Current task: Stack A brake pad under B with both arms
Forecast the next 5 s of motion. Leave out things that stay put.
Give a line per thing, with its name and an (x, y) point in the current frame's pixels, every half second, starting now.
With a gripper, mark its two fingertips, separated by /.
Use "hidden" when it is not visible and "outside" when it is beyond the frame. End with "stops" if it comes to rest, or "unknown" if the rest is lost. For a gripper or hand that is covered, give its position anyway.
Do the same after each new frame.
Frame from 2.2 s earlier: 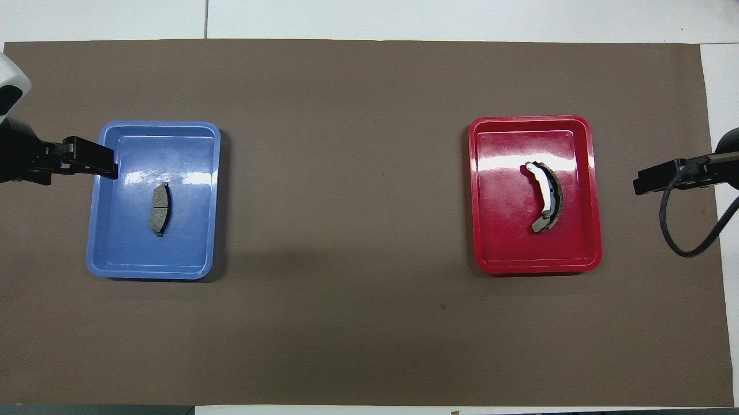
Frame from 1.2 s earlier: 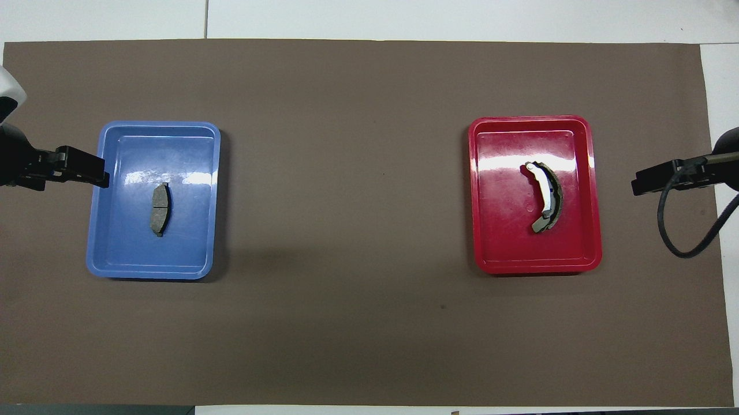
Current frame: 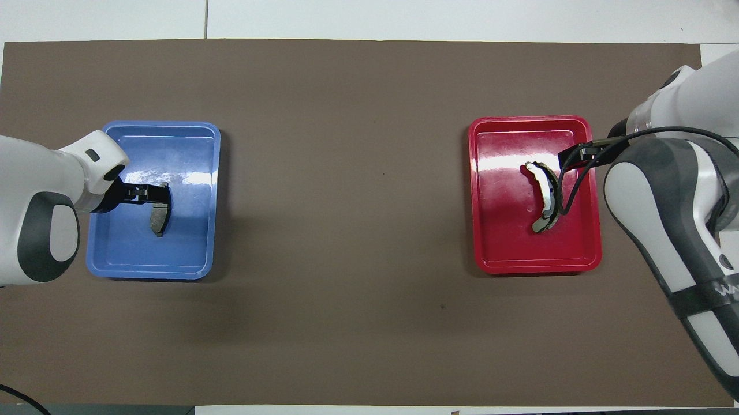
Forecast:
small flat grey brake pad: (161, 210) (161, 210) (161, 210) (161, 210) (158, 207) (147, 187) (198, 176) (287, 193) (349, 203) hidden hidden
long curved brake shoe: (545, 197) (545, 197) (545, 197) (545, 197) (545, 197) (545, 197) (545, 197) (552, 193) (588, 171) (612, 164) (615, 165)
robot's left gripper: (161, 196)/(117, 196) (170, 205)/(129, 204) (177, 209)/(138, 207) (167, 207)/(150, 206) (166, 208)/(148, 207) (149, 181)/(130, 181) (206, 168)/(186, 170) (298, 187)/(278, 192) (355, 193)/(336, 197) (379, 208)/(361, 210) (384, 212)/(367, 214)
robot's right gripper: (612, 162)/(563, 167) (586, 175)/(544, 178) (566, 186)/(531, 189) (562, 188)/(532, 191) (562, 191)/(534, 194) (560, 192)/(535, 195) (556, 193)/(539, 196) (561, 190)/(543, 193) (604, 167)/(583, 169) (631, 163)/(608, 165) (629, 163)/(607, 165)

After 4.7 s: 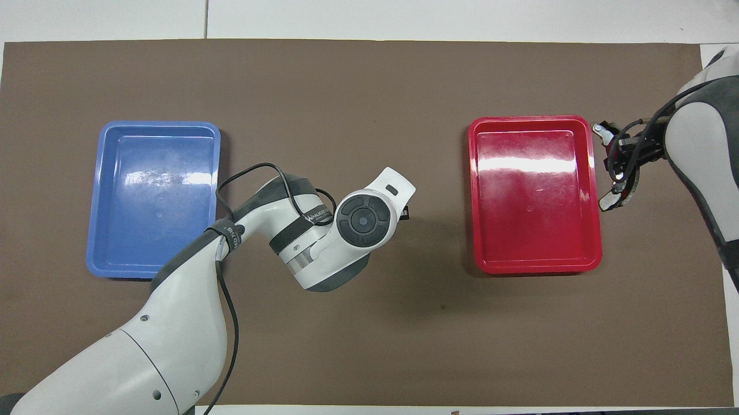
long curved brake shoe: (615, 165) (615, 165) (613, 165) (583, 166) (485, 172) (436, 188) (392, 203) (381, 211) (377, 215) stops
robot's left gripper: (382, 211)/(366, 213) (386, 212)/(365, 215) (387, 198)/(353, 204) (350, 173)/(305, 181) (264, 170)/(210, 172) (131, 172)/(66, 174) (93, 175)/(25, 179) (93, 179)/(29, 185) (102, 183)/(39, 189) stops
robot's right gripper: (630, 163)/(608, 165) (629, 163)/(607, 165) (629, 163)/(607, 165) (601, 161)/(580, 165) (495, 165)/(474, 170) (427, 179)/(408, 183) (412, 197)/(393, 201) (396, 206)/(378, 210) (395, 209)/(377, 212) stops

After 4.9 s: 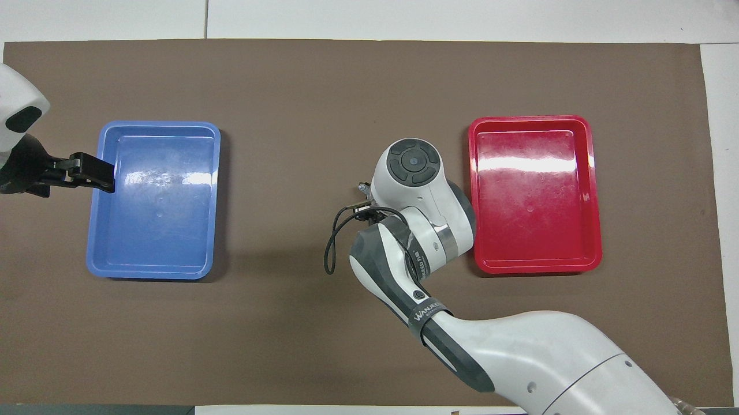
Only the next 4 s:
robot's right gripper: (392, 212)/(375, 216) (392, 213)/(374, 216) (391, 214)/(372, 217) (408, 196)/(366, 202) (516, 168)/(467, 166) (639, 189)/(582, 183) (695, 194)/(634, 190) (713, 196)/(652, 190) (721, 202)/(659, 196)

